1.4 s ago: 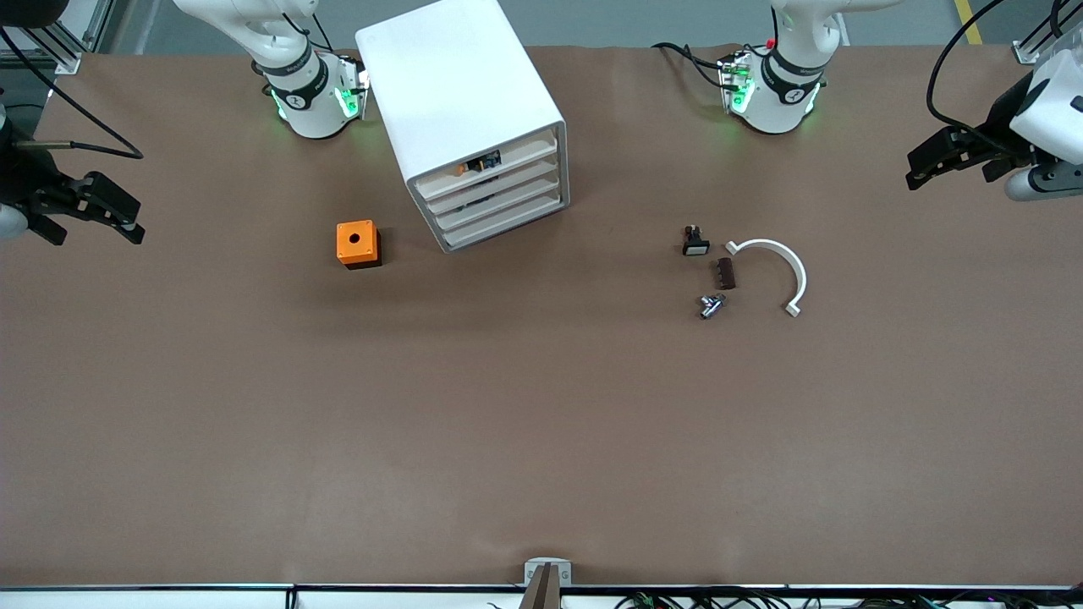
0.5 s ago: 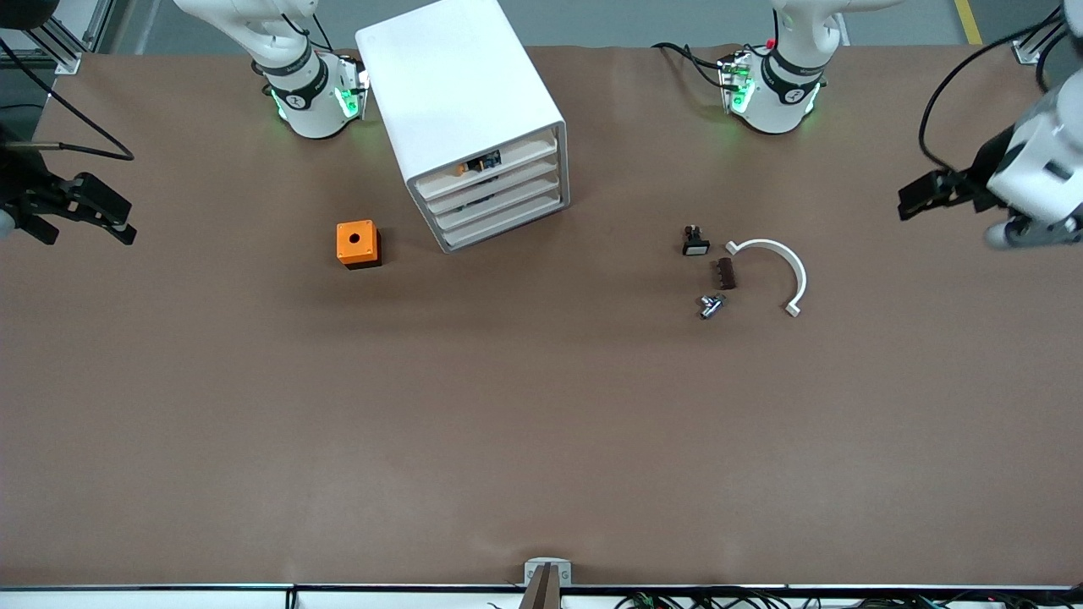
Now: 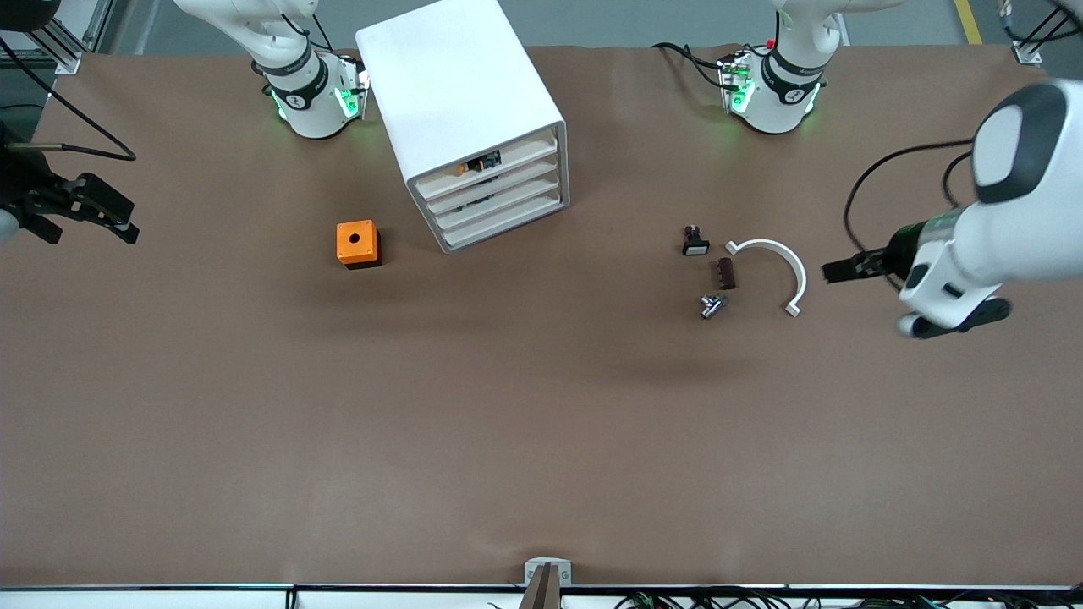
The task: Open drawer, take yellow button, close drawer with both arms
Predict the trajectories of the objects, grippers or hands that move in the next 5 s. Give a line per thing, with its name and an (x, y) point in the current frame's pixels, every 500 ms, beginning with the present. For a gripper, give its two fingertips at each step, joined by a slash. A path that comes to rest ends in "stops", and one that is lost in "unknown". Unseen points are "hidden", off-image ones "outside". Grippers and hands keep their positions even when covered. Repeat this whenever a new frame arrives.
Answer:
white top drawer: (467, 130) (467, 130) (467, 130) (467, 130) (467, 130) (467, 130) (467, 130) (467, 130) (472, 141) (498, 181) (503, 198)
yellow button with black body: (481, 164) (481, 164) (481, 164) (481, 164) (481, 164) (481, 164) (481, 164) (481, 164) (486, 175) (512, 216) (514, 235)
robot's left gripper: (824, 273)/(878, 258) (721, 287)/(768, 261) (663, 297)/(702, 263) (615, 278)/(638, 235) (578, 259)/(583, 212) (555, 237)/(548, 202) (536, 190)/(529, 166) (524, 167)/(519, 146) (520, 161)/(518, 156) (560, 226)/(560, 221) (575, 253)/(577, 230)
robot's right gripper: (62, 238)/(133, 238) (63, 238)/(134, 238) (66, 239)/(136, 239) (85, 236)/(152, 241) (173, 231)/(222, 252) (241, 225)/(285, 255) (287, 221)/(321, 258) (324, 221)/(353, 263) (362, 221)/(389, 265) (407, 215)/(434, 260) (448, 208)/(476, 250)

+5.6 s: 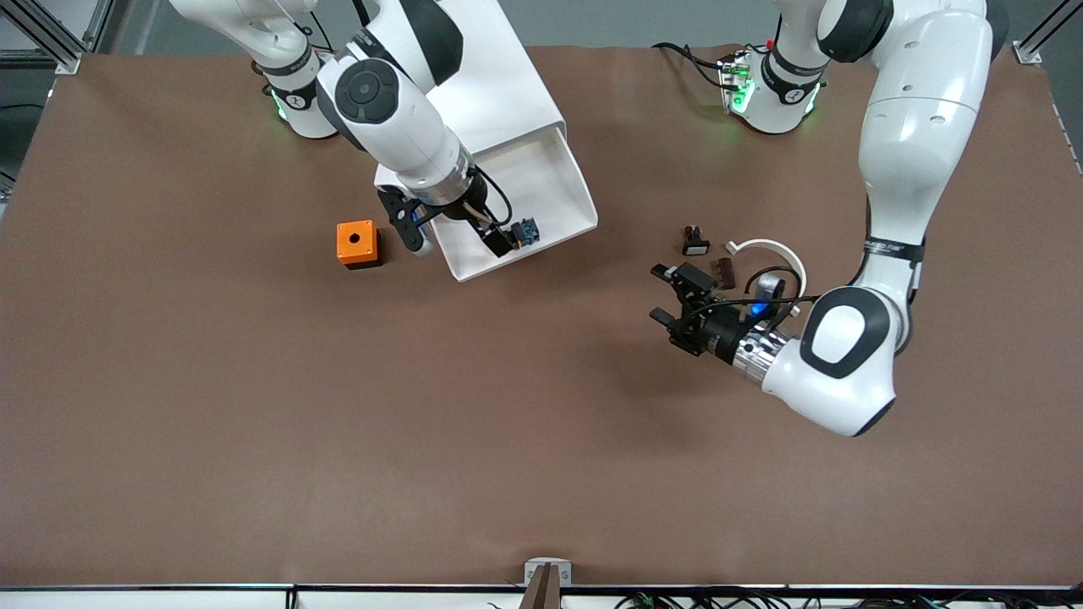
white top drawer: (503, 198) (503, 198) (503, 198) (503, 198) (503, 198) (496, 186) (480, 155) (467, 130) stops
yellow button with black body: (514, 235) (514, 235) (514, 235) (480, 246) (387, 279) (300, 323) (267, 352) (243, 376) (253, 377) (262, 379) (262, 379)
robot's left gripper: (652, 309)/(653, 269) (719, 332)/(723, 282) (723, 328)/(731, 275) (662, 331)/(675, 278) (589, 325)/(625, 287) (536, 282)/(584, 265) (505, 245)/(552, 231) (474, 199)/(519, 183) (470, 187)/(514, 169) (546, 282)/(589, 255) (678, 324)/(728, 294)
robot's right gripper: (480, 210)/(506, 249) (500, 217)/(522, 255) (512, 230)/(522, 247) (486, 238)/(498, 255) (388, 269)/(406, 283) (264, 324)/(286, 332) (219, 366)/(241, 368) (235, 376)/(255, 374) (248, 380)/(267, 377) (249, 381)/(271, 377) (205, 395)/(252, 387)

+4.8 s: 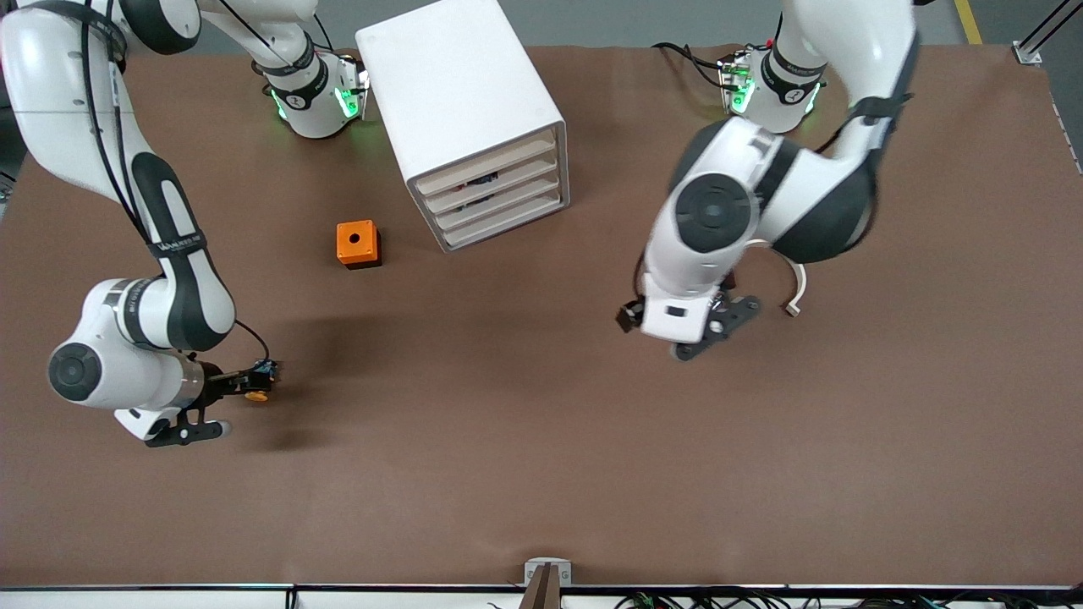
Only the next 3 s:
robot's left gripper: (632, 320)/(679, 289) (778, 318)/(835, 292) (880, 287)/(944, 264) (902, 210)/(968, 194) (887, 177)/(954, 165) (890, 187)/(960, 181) (897, 187)/(968, 182)
robot's right gripper: (223, 393)/(265, 386) (171, 385)/(224, 378) (129, 337)/(194, 330) (82, 293)/(155, 290) (81, 256)/(153, 256) (79, 248)/(150, 249) (40, 217)/(116, 219)

